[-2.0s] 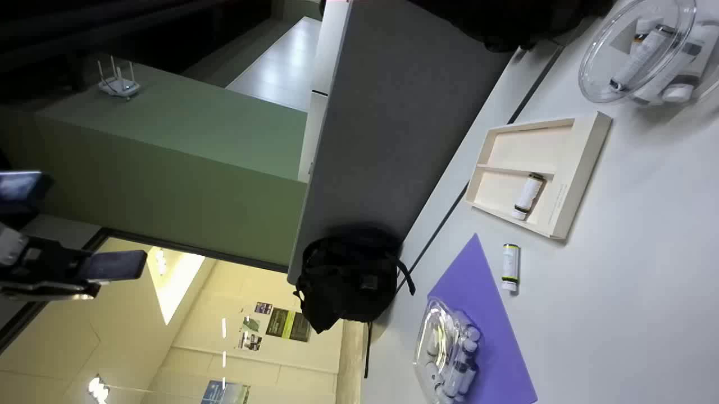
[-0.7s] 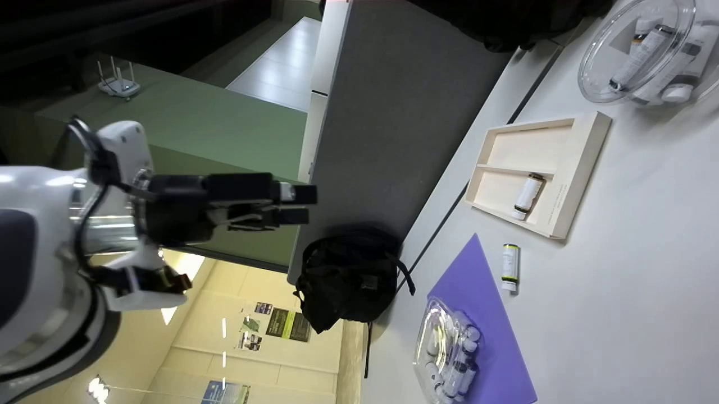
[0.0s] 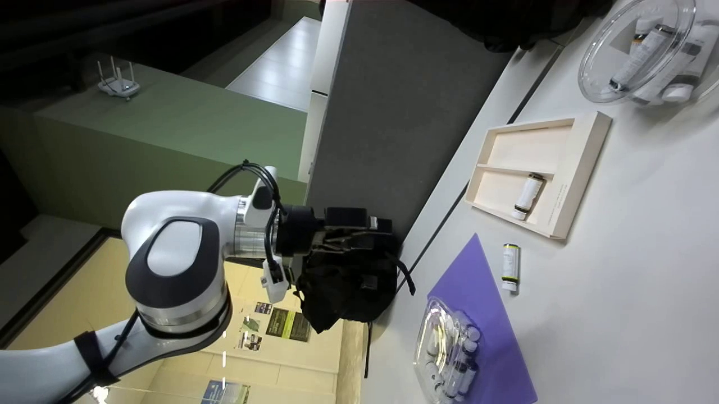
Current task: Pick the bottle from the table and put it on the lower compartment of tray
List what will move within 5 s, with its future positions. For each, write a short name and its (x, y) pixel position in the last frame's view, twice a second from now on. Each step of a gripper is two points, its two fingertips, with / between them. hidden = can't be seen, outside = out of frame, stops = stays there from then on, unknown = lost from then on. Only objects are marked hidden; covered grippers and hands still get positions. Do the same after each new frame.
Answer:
white bottle with yellow band: (511, 269) (511, 269) (511, 269) (511, 269) (513, 267) (508, 269) (492, 244) (463, 190) (461, 189) (473, 191) (498, 199)
gripper: (390, 226)/(373, 242) (449, 222)/(423, 232) (511, 264)/(478, 263) (525, 270)/(498, 268) (524, 270)/(510, 268) (517, 273)/(504, 269) (515, 266)/(501, 263) (467, 187)/(456, 191) (470, 190)/(460, 194) (483, 195)/(471, 195) (508, 202)/(494, 202)

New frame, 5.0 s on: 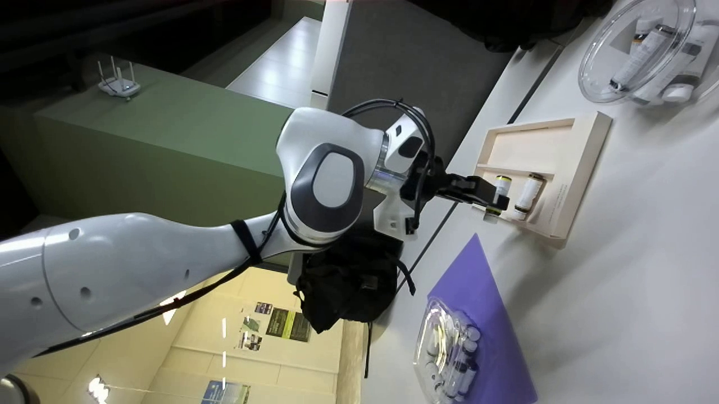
white bottle with yellow band: (498, 199) (523, 193) (529, 191) (529, 194) (526, 200) (527, 199) (524, 211) (520, 216) (513, 220) (513, 219) (518, 214)
gripper: (508, 202)/(494, 202) (534, 197)/(519, 196) (546, 189)/(529, 189) (541, 195)/(525, 195) (539, 201)/(523, 200) (541, 202)/(526, 202) (535, 213)/(521, 213) (530, 221)/(516, 221) (519, 227)/(506, 225) (521, 223)/(507, 219) (526, 217)/(512, 213)

